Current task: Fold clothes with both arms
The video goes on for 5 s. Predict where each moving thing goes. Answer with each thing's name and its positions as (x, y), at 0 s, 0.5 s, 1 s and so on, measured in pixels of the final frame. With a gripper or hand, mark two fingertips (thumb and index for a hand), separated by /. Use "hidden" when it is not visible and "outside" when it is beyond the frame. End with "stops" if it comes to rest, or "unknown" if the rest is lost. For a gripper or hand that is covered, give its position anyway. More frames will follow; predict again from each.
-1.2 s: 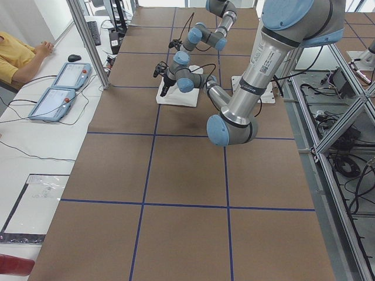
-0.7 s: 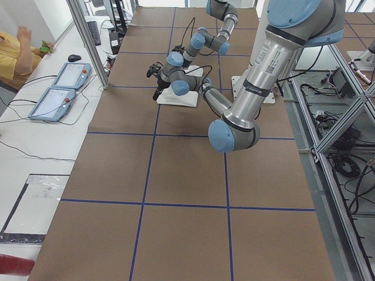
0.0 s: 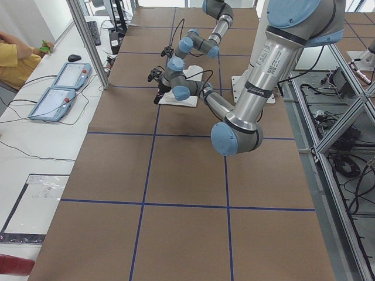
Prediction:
robot's right gripper: (165, 78)/(171, 71) (167, 79)/(173, 72) (169, 78)/(173, 74) (169, 75)/(169, 75) (163, 70)/(163, 70) (158, 70)/(161, 67) (160, 76)/(166, 69) (171, 84)/(177, 76) (169, 82)/(175, 74) (157, 77)/(163, 69) (152, 73)/(157, 66)

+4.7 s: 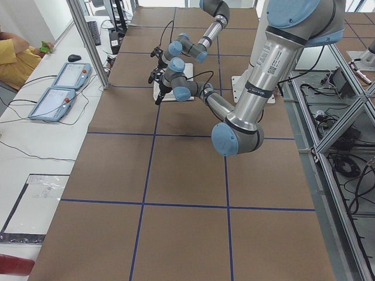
human hand on the left: outside outside outside outside outside outside outside outside (8, 35)/(6, 32) (21, 37)/(22, 37) (34, 40)/(38, 42)
robot's left gripper: (157, 104)/(162, 94) (158, 103)/(163, 92) (164, 105)/(171, 94) (159, 120)/(170, 110) (154, 159)/(168, 147) (159, 197)/(169, 179) (167, 197)/(175, 177) stops
robot's right gripper: (154, 76)/(159, 68) (152, 71)/(157, 64) (163, 50)/(165, 42) (173, 22)/(172, 16) (189, 6)/(187, 1) (197, 5)/outside stops

